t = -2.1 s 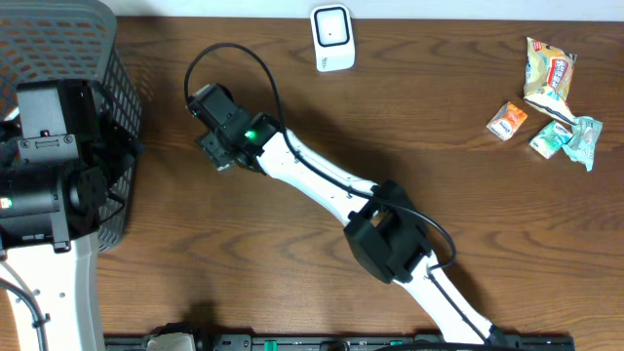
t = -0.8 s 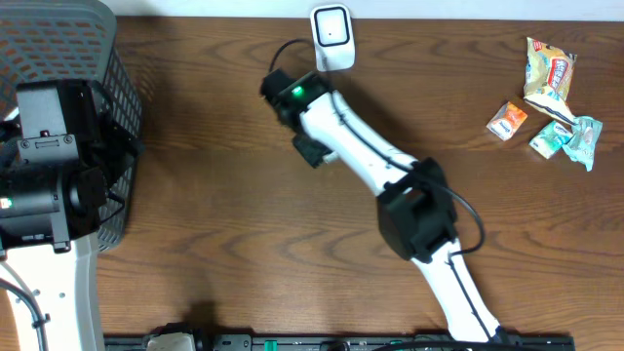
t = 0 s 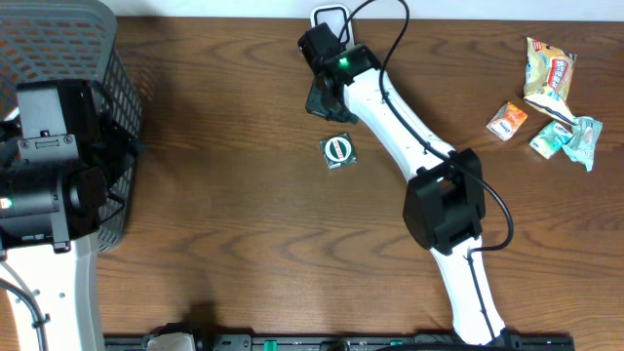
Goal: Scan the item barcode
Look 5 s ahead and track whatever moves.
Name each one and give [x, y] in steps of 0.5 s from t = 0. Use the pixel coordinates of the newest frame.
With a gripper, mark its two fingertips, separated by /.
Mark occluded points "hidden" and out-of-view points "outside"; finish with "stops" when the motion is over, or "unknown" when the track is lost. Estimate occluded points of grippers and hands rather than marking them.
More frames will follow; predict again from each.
small dark green box with round white logo: [337, 151] [347, 159] [361, 171] [361, 171] [359, 171] [359, 171] hidden [374, 154] [374, 154] [374, 154] [367, 167]
robot's right gripper: [331, 112]/[331, 112] [333, 148]/[333, 148] [355, 153]/[355, 153] [355, 190]/[355, 190] [364, 178]/[364, 178] [347, 191]/[349, 191] [372, 182]/[372, 182] [370, 160]/[383, 159] [355, 142]/[395, 140] [355, 154]/[388, 152] [353, 169]/[375, 169]

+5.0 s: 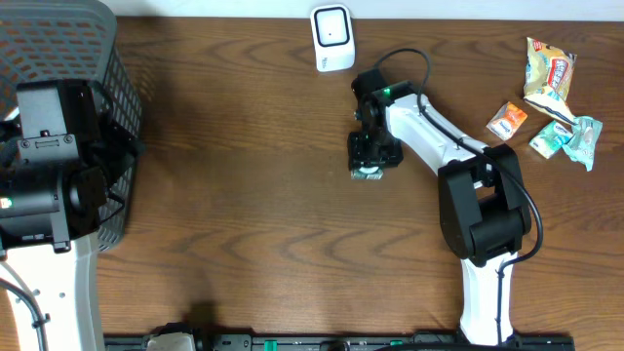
small dark green box with round white logo: [367, 167] [350, 145] [349, 132] [351, 130] [351, 130] [347, 133] [344, 137] [371, 157] [370, 156] [366, 148] [363, 142]
robot's right gripper: [353, 169]/[375, 169] [337, 138]/[347, 158] [345, 118]/[348, 142] [345, 117]/[348, 142] [345, 117]/[348, 142] [341, 121]/[346, 145] [337, 128]/[345, 149] [357, 153]/[381, 158] [353, 158]/[387, 154] [352, 158]/[378, 155] [345, 111]/[369, 110]

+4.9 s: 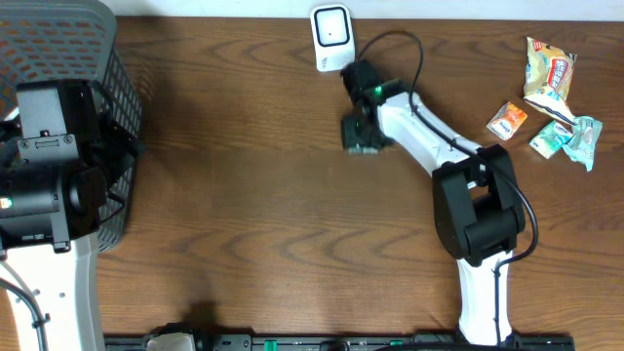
small dark green box with round white logo: [363, 142] hidden hidden hidden [283, 84] hidden hidden hidden hidden hidden hidden
robot's right gripper: [349, 136]/[373, 135] [330, 23]/[355, 21] outside [315, 6]/[341, 2] [246, 49]/[278, 36] [264, 79]/[284, 70] [279, 98]/[292, 92] [264, 72]/[297, 57] [271, 100]/[300, 71] [277, 94]/[304, 64] [276, 97]/[301, 71]

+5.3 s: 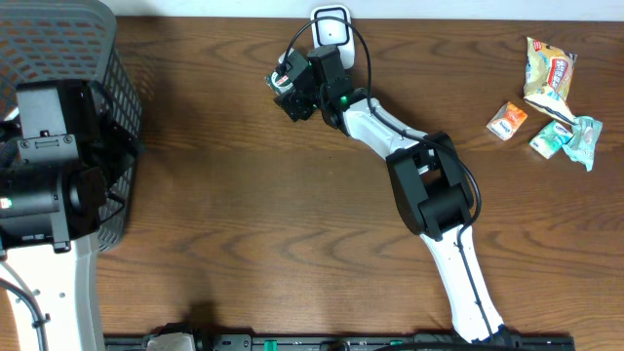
small dark green box with round white logo: [282, 81] [279, 84] hidden hidden [274, 85] [292, 110] [306, 127] hidden hidden [322, 133] hidden
robot's right gripper: [276, 99]/[297, 78] [282, 106]/[298, 93] [270, 83]/[303, 57] [257, 85]/[287, 61] [267, 96]/[286, 82] [293, 128]/[313, 113] [328, 135]/[347, 123] [270, 102]/[279, 99] [287, 131]/[318, 108] [304, 139]/[330, 120] [310, 124]/[328, 112]

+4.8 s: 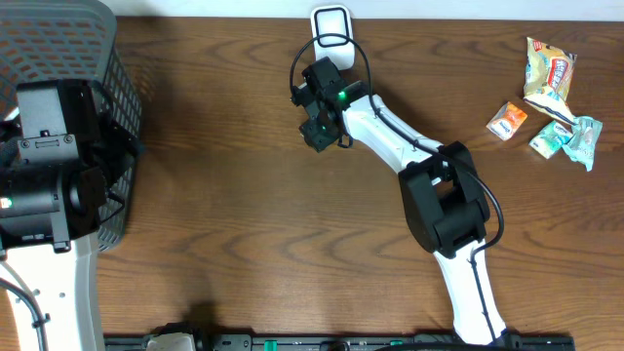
small dark green box with round white logo: hidden hidden [331, 9] [352, 13] hidden [505, 103] stops
robot's right gripper: [311, 139]/[327, 127] [320, 49]/[341, 40] [319, 4]/outside [326, 16]/[348, 10] [460, 37]/[485, 37] [498, 73]/[546, 80] [484, 69]/[532, 82] [449, 145]/[499, 150] [437, 213]/[482, 223] [433, 213]/[480, 212] [431, 205]/[479, 193]

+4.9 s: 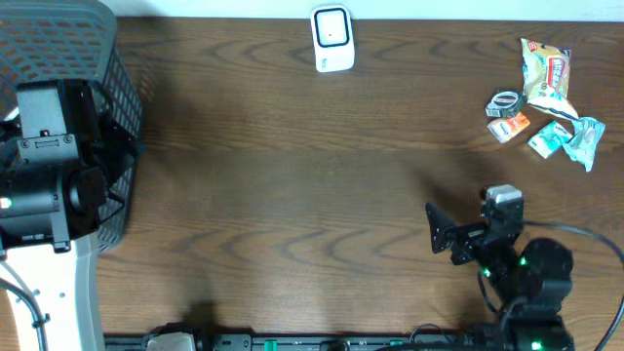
robot's left gripper: [67, 188]/[113, 140] [67, 188]/[113, 140] [67, 188]/[113, 140] [67, 188]/[113, 140] [67, 188]/[113, 140] [67, 188]/[113, 140] [67, 188]/[113, 140] [71, 194]/[118, 146] [155, 161]/[211, 151] [160, 215]/[217, 219] [175, 195]/[228, 202]
robot's right gripper: [430, 204]/[477, 192] [440, 200]/[491, 193] [448, 200]/[500, 197] stops

